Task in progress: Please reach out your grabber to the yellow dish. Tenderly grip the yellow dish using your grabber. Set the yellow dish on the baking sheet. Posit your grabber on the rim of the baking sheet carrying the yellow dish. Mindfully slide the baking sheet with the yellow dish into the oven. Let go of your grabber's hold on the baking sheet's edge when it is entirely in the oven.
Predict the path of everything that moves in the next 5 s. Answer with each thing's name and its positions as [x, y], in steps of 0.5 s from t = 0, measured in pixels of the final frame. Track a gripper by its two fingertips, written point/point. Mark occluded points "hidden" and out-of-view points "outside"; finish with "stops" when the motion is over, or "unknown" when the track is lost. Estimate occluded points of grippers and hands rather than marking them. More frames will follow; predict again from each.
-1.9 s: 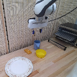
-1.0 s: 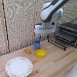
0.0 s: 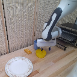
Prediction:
yellow dish: [41, 54] [41, 54] [41, 54] [41, 53] [40, 50] [39, 43] [38, 36] [40, 31] [44, 28] [51, 27] [55, 28]
gripper: [50, 49]/[43, 50] [50, 53]/[43, 53] [49, 53]/[43, 53] [47, 54]/[45, 54] [45, 50]/[45, 50] [44, 42]/[43, 43] [43, 36]/[43, 36] [43, 32]/[43, 32] [50, 28]/[50, 28] [56, 29]/[56, 29] [61, 30]/[60, 30]

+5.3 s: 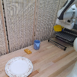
yellow dish: [58, 28] [61, 30] [63, 32] [63, 33] [63, 33] stops
gripper: [63, 30]/[63, 30] [67, 31]/[67, 31] [68, 33]/[68, 33] [68, 35]/[68, 34] [68, 35]/[67, 35] [70, 28]/[65, 27] [72, 26]/[65, 25] [75, 24]/[67, 25] [75, 24]/[67, 25] [76, 23]/[68, 25] [72, 22]/[65, 25]

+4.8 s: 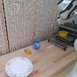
gripper: [74, 22]/[66, 25] [70, 22]/[63, 25] [69, 22]/[63, 26] [68, 22]/[63, 27] [66, 24]/[62, 29] [64, 26]/[60, 31] [58, 31]/[56, 36] [60, 33]/[57, 38] [61, 34]/[59, 40] [61, 37]/[60, 39] [60, 37]/[60, 37]

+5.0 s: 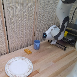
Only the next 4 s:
yellow dish: [63, 33] [64, 33] [64, 33] [65, 32] [66, 32] [68, 32] [69, 31] stops
ribbed metal baking sheet: [67, 35] [67, 34] [67, 34] [69, 34] [70, 34] [71, 33] [73, 33] stops
gripper: [60, 37]/[60, 37] [61, 36]/[61, 36] [61, 36]/[61, 36] [62, 36]/[62, 36] [64, 35]/[64, 36] [65, 35]/[65, 36] [68, 35]/[67, 35] [67, 34]/[67, 35] [63, 33]/[61, 37]

